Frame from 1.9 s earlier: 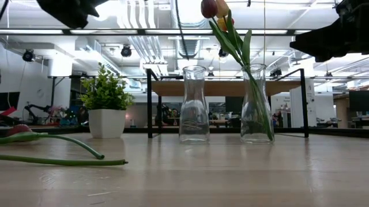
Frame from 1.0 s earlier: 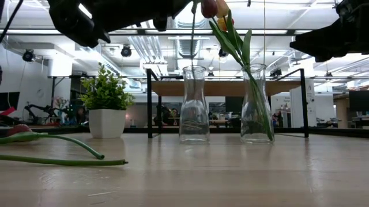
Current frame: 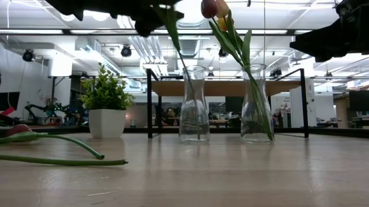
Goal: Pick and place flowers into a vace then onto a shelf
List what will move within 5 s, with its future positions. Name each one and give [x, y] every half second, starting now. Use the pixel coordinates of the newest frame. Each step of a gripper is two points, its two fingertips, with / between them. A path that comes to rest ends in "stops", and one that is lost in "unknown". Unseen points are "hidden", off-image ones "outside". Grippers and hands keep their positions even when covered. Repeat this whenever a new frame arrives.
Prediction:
red tulip: [182, 60] [183, 61] [183, 64] [184, 68] stops
dark red tulip with long leaves: [44, 139] [44, 139] [44, 139] [44, 139] [44, 139] [44, 139] [44, 139] [44, 139] [46, 139] [32, 138] [39, 117]
robot's left gripper: [178, 9]/outside [184, 7]/outside outside outside [125, 17]/outside [49, 81]/[74, 77] [45, 110]/[73, 106] [16, 121]/[48, 118] [26, 136]/[54, 132] [26, 140]/[43, 139] [59, 122]/[59, 122]

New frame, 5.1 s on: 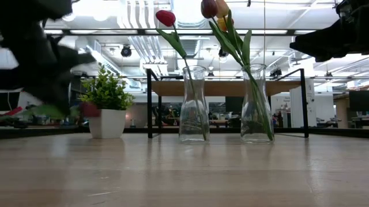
red tulip: [186, 70] [186, 70] [186, 70] [186, 70] [186, 70] [186, 70] [186, 70] [178, 72] stops
dark red tulip with long leaves: [40, 113] [81, 33] hidden hidden [194, 30] [190, 40] [185, 52] [183, 63] stops
clear glass vase: [194, 106] [194, 106] [194, 106] [194, 106] [194, 106] [194, 106] [194, 106] [185, 106] stops
robot's left gripper: [70, 111]/[71, 111] [116, 22]/[116, 22] outside outside outside outside outside [188, 18]/[191, 14] [177, 2]/outside outside [88, 53]/[107, 9]

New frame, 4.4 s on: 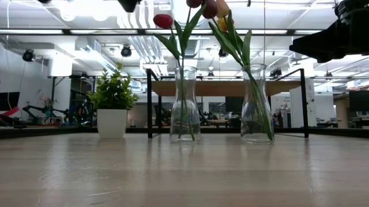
dark red tulip with long leaves: [184, 63] [184, 63] [184, 63] [184, 63] [184, 63] [184, 63] [184, 63] [184, 63] [184, 63] [188, 62] [191, 62]
pink tulip: hidden hidden hidden hidden hidden hidden hidden [39, 98] [64, 45] [124, 28] [149, 28]
robot's left gripper: outside [102, 36]/outside [52, 43]/[91, 2] outside outside outside outside outside outside outside outside
robot's right gripper: [293, 43]/[290, 47] [293, 43]/[290, 47] [293, 50]/[290, 54] stops

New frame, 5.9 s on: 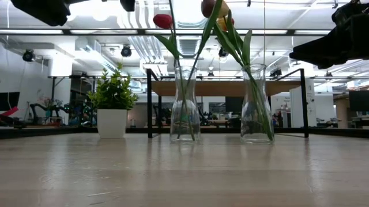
pink tulip: [174, 30] [182, 37] [180, 48] [178, 58] [179, 70] [180, 77] stops
clear glass vase: [256, 105] [256, 105] [256, 105] [256, 105] [256, 105] [256, 105] [256, 105] [256, 105] [256, 105] [256, 105] [255, 96]
robot's left gripper: outside outside [184, 15]/[184, 15] [173, 13]/[178, 6] [161, 23]/[164, 11] [143, 27]/[141, 18] [102, 38]/[100, 36] [92, 40]/[92, 39] stops
robot's right gripper: [294, 51]/[290, 55] [293, 51]/[290, 55] [293, 51]/[290, 55] [294, 51]/[290, 55] [293, 51]/[290, 55] [293, 51]/[290, 55] [299, 44]/[290, 50] [297, 57]/[282, 67] [284, 64]/[271, 72] [260, 76]/[255, 79] [245, 88]/[244, 87]

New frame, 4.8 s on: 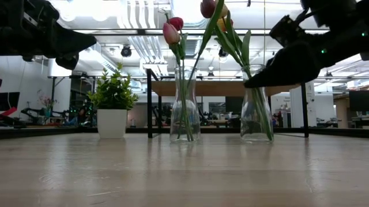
clear glass vase: [256, 105] [253, 82] [249, 59] [246, 36] [248, 46] [251, 56] [254, 64] stops
bunch of maroon, peach and yellow tulips: [241, 62] [243, 48] [244, 34] [246, 20] [246, 26] [247, 32] [247, 38] stops
robot's right gripper: [244, 85]/[244, 85] [245, 78]/[243, 80] [243, 78]/[242, 80] [238, 15]/[241, 20] [251, 24]/[259, 26] [245, 47]/[252, 49] [243, 50]/[252, 53] [253, 23]/[263, 33] [270, 10]/[261, 29] [258, 52]/[249, 63] [206, 76]/[213, 82]

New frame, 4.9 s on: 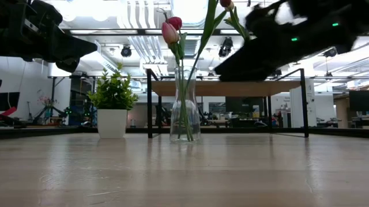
red tulip: [181, 74] [181, 74] [181, 74] [181, 74] [182, 74] [183, 37] [186, 28] [189, 34] [194, 46] [192, 49] [191, 49]
dark red tulip with long leaves: [197, 62] [197, 62] [195, 62] [195, 62] [195, 62] [191, 35] [193, 25] [196, 29] [202, 39] [200, 42] [200, 43]
pink tulip: [179, 77] [179, 77] [179, 77] [180, 77] [180, 77] [182, 40] [184, 30] [188, 37] [192, 48] [189, 51] [189, 51]
clear glass vase: [185, 106] [185, 106] [185, 106] [186, 106] [186, 105] [183, 64] [187, 46] [191, 52] [195, 61] [193, 64] [193, 64]
robot's right gripper: [217, 72]/[221, 79] [186, 74]/[196, 81] [170, 79]/[183, 85] [174, 80]/[186, 85] [176, 80]/[183, 83] [176, 40]/[183, 47] [180, 22]/[187, 27] [183, 28]/[191, 32] [187, 42]/[195, 46] [184, 48]/[193, 52] [184, 36]/[196, 44]

